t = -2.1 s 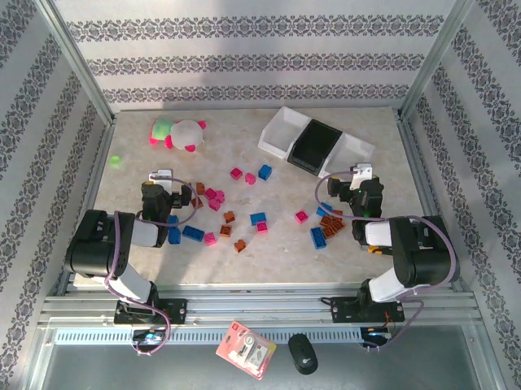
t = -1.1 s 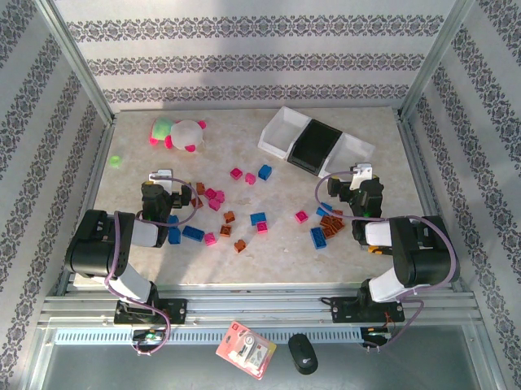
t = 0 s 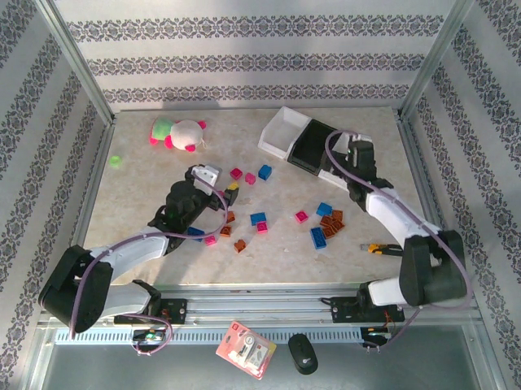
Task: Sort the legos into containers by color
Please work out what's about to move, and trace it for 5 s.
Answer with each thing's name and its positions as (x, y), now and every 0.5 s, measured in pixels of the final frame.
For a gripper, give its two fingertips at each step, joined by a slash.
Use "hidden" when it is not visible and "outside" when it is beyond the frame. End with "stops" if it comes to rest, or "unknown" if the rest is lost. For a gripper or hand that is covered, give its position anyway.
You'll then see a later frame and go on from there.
white and black three-compartment tray: (316, 147) (316, 147) (306, 149) (290, 155) (285, 157) stops
small blue lego brick: (324, 210) (324, 210) (324, 210) (324, 210) (324, 210) (324, 210) (321, 211) (316, 212) (315, 205) (318, 174) (317, 163)
small blue lego brick: (265, 172) (265, 172) (263, 176) (260, 182) stops
robot's left gripper: (207, 168)/(234, 182) (211, 173)/(237, 187) (210, 172)/(236, 187) (209, 171)/(235, 187) (220, 179)/(243, 199) (243, 188)/(258, 214) (243, 189)/(258, 214) (242, 188)/(258, 214) (239, 185)/(256, 210) (234, 182)/(253, 206) (219, 179)/(244, 196)
robot's right gripper: (330, 155)/(357, 162) (322, 152)/(338, 158) (319, 156)/(325, 158) (299, 162)/(307, 165) (307, 159)/(329, 166) (315, 200)/(337, 205) (309, 201)/(328, 206) (310, 204)/(324, 208) (312, 200)/(319, 202) (316, 157)/(324, 158) (312, 150)/(332, 153)

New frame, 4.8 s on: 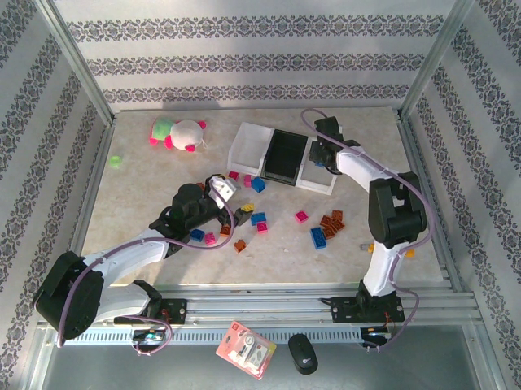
small pink lego brick: hidden (220, 196) hidden hidden hidden hidden hidden (249, 152) hidden (245, 148) (245, 148)
robot's left gripper: (232, 181)/(252, 204) (198, 182)/(227, 188) (196, 194)/(220, 194) (213, 196)/(225, 195) (217, 196)/(226, 196) (222, 190)/(227, 190) (244, 141)/(250, 141) (247, 145)/(259, 146) (234, 140)/(262, 145) (264, 181)/(283, 203) (265, 187)/(282, 212)
robot's right gripper: (317, 153)/(328, 155) (297, 152)/(324, 152) (271, 184)/(298, 174) (270, 184)/(296, 174) (269, 185)/(295, 176) (270, 182)/(296, 173) (272, 182)/(299, 173) (279, 182)/(306, 174) (329, 191)/(357, 199) (329, 201)/(348, 207) (331, 211)/(342, 214)

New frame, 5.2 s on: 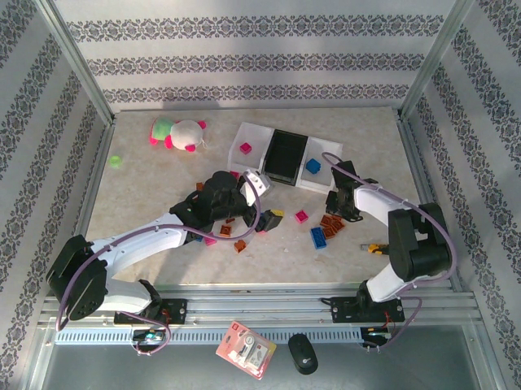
small brown lego brick: (336, 214) hidden hidden (281, 162) stops
robot's left gripper: (266, 187)/(282, 212) (263, 193)/(278, 219) (252, 194)/(270, 219) (231, 189)/(256, 203) (206, 207)/(231, 207) (207, 212)/(220, 209) (211, 209)/(217, 207) (233, 154)/(238, 153) (241, 149)/(250, 149) (227, 148)/(253, 149) (246, 197)/(267, 216)
robot's right gripper: (333, 210)/(340, 212) (314, 179)/(321, 180) (287, 147)/(296, 148) (286, 153)/(310, 155) (288, 192)/(312, 188) (285, 192)/(309, 188) (281, 194)/(305, 189) (270, 192)/(293, 185) (272, 191)/(296, 183) (288, 190)/(314, 186) (303, 212)/(330, 213)

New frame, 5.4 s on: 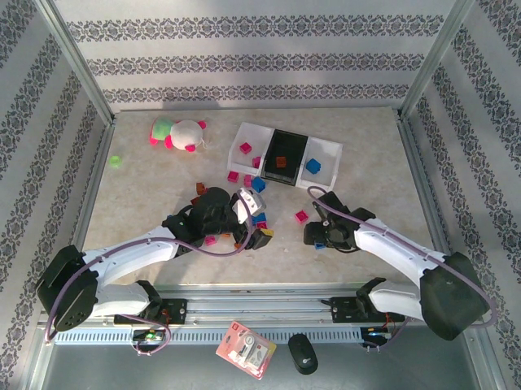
long blue lego brick: (318, 238) hidden hidden hidden hidden (323, 175) (323, 175) (323, 175) (323, 175) (323, 175) hidden
robot's right gripper: (310, 238)/(333, 241) (311, 241)/(322, 243) (303, 217)/(312, 218) (311, 172)/(320, 173) (309, 163)/(329, 166) (326, 203)/(351, 209) (339, 212)/(356, 225) (337, 217)/(350, 227) (329, 222)/(338, 229) (325, 214)/(333, 219) (291, 167)/(301, 171)

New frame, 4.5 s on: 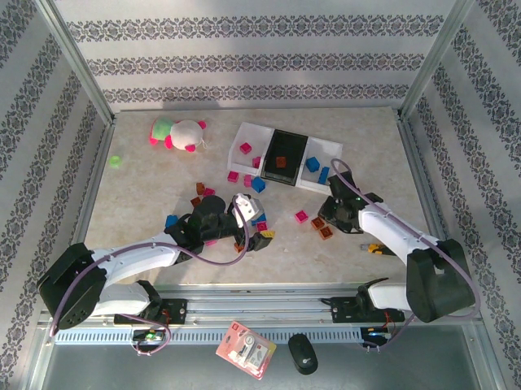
small brown lego brick: (317, 223) (317, 223) (317, 223) (317, 223) (317, 223) (317, 223) (316, 221) (313, 212) hidden (282, 151) (282, 148)
robot's left gripper: (260, 205)/(273, 232) (253, 206)/(269, 231) (251, 204)/(267, 229) (253, 206)/(268, 232) (261, 210)/(273, 238) (262, 210)/(273, 238) (260, 211)/(272, 238) (256, 210)/(269, 237) (252, 210)/(267, 235) (257, 214)/(270, 241) (263, 217)/(272, 245)
robot's right gripper: (325, 214)/(334, 219) (291, 168)/(301, 172) (278, 148)/(290, 151) (286, 157)/(309, 160) (307, 212)/(330, 209) (308, 223)/(324, 219) (311, 223)/(321, 221) (303, 198)/(311, 197) (282, 151)/(290, 150) (290, 161)/(310, 158) (312, 222)/(335, 220)

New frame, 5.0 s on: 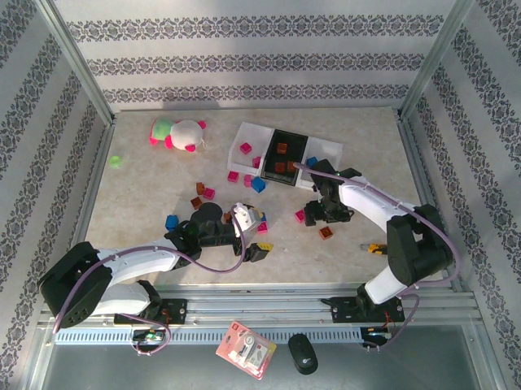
small brown lego brick: (326, 232) (322, 235) (311, 219) hidden (278, 155) (278, 155) (278, 155) (278, 155) (278, 155) hidden hidden
robot's left gripper: (263, 217)/(272, 245) (263, 217)/(272, 245) (260, 214)/(272, 241) (253, 210)/(268, 236) (247, 207)/(265, 230) (226, 194)/(251, 205) (208, 204)/(233, 201) (218, 219)/(229, 216) (234, 194)/(243, 192) (267, 158)/(276, 157) (266, 155)/(289, 157)
robot's right gripper: (312, 222)/(335, 220) (315, 233)/(326, 233) (306, 218)/(312, 217) (284, 162)/(291, 162) (277, 146)/(296, 145) (276, 169)/(303, 161) (268, 195)/(293, 180) (266, 197)/(290, 182) (267, 193)/(292, 179) (280, 191)/(307, 178) (290, 192)/(318, 181)

